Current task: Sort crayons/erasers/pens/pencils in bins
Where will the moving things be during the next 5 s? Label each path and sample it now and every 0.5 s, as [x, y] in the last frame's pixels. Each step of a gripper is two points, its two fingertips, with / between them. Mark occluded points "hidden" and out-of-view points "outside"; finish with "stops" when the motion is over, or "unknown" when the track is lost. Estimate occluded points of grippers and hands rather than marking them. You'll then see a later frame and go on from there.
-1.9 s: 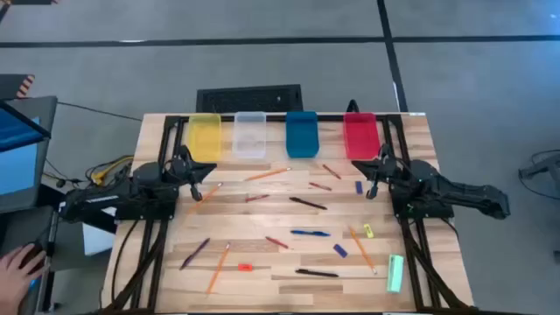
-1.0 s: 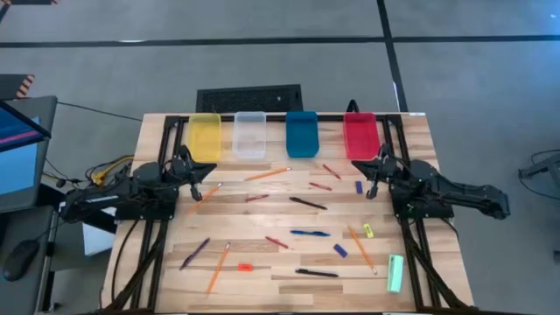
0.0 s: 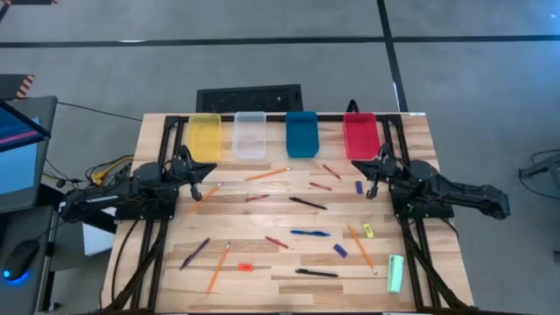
robot's right gripper: [352, 163]/[352, 163] [353, 161]/[353, 161] [361, 153]/[361, 153] [348, 157]/[348, 157] [343, 164]/[344, 164] [331, 172]/[331, 172] [320, 189]/[320, 189] stops

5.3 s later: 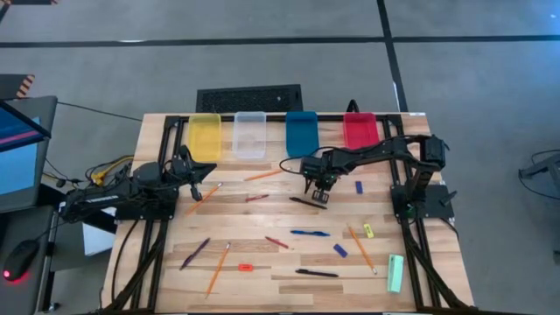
red crayon: hidden hidden hidden hidden [339, 150] hidden hidden hidden [364, 131] stops
robot's right gripper: [320, 189]/[321, 186] [320, 188]/[320, 187] [318, 186]/[318, 185] [321, 173]/[322, 172] [351, 138]/[352, 138] [358, 132]/[359, 131] [355, 135]/[357, 135] [354, 135]/[356, 134] [352, 126]/[352, 126] [320, 141]/[320, 141] [310, 167]/[310, 167]

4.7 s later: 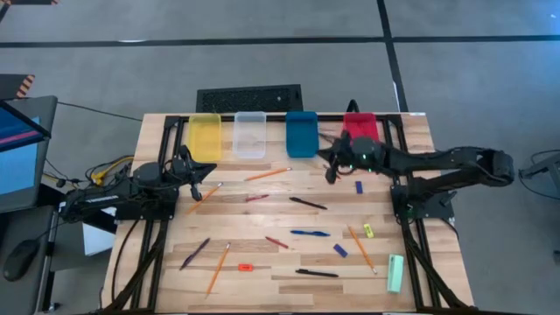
orange pencil: [204, 199] [204, 199] [204, 199] [204, 199] [204, 199] [204, 199] [215, 190] [226, 181] [242, 167] [251, 134] [252, 122]
robot's left gripper: [217, 165]/[217, 165] [218, 167]/[218, 167] [227, 168]/[227, 168] [212, 184]/[212, 184] [211, 184]/[215, 190] [213, 187]/[215, 191] [215, 188]/[215, 189] [228, 183]/[228, 184] [252, 152]/[252, 153] [260, 110]/[260, 110] [259, 109]/[259, 109]
robot's right gripper: [313, 153]/[314, 153] [309, 169]/[309, 168] [309, 165]/[310, 165] [310, 167]/[310, 167] stops

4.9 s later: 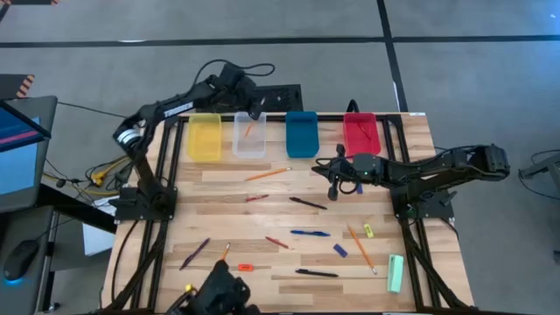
orange pencil: [253, 120] [250, 130] [249, 136] [249, 136] [249, 136] [249, 136] [249, 136] [250, 136] [250, 136] hidden [251, 136]
robot's left gripper: [259, 107]/[260, 107] [257, 117]/[258, 118] [255, 123]/[255, 123] [257, 122]/[257, 122] [256, 122]/[258, 124] [248, 144]/[248, 144] [254, 163]/[254, 164] [253, 159]/[253, 159] [258, 154]/[258, 154] [261, 148]/[261, 148] [251, 158]/[251, 158]

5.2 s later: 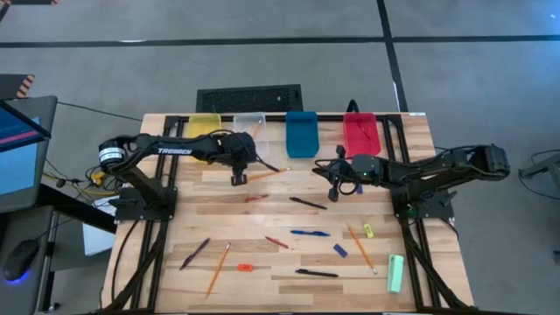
robot's left gripper: [245, 162]/[245, 162] [238, 155]/[238, 155] [237, 154]/[237, 154] [259, 166]/[259, 166] [267, 170]/[267, 170] stops
robot's right gripper: [312, 171]/[312, 171] [312, 171]/[312, 171] [312, 171]/[312, 171] [312, 170]/[313, 170] [316, 177]/[316, 177] [339, 189]/[339, 189] [362, 196]/[364, 195] [355, 188]/[366, 186] [356, 186]/[364, 185] [354, 188]/[359, 186] [347, 186]/[349, 185]

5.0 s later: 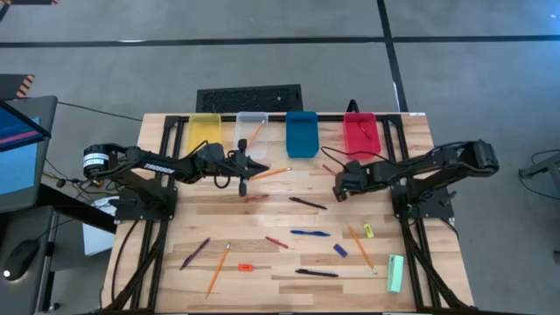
robot's left gripper: [268, 168]/[268, 168] [267, 164]/[267, 164] [264, 159]/[264, 159] [264, 160]/[264, 160] [264, 160]/[264, 160] [264, 160]/[264, 160] [263, 161]/[263, 161] [263, 163]/[263, 163] [264, 168]/[264, 168] [274, 182]/[274, 182] [289, 200]/[289, 203]
robot's right gripper: [347, 186]/[349, 185] [326, 156]/[327, 155] [303, 133]/[304, 133] [299, 130]/[300, 129] [300, 130]/[301, 130] [299, 131]/[301, 128] [302, 132]/[307, 124] [303, 131]/[303, 131] [306, 156]/[306, 155] [312, 171]/[312, 170] [312, 172]/[312, 172]

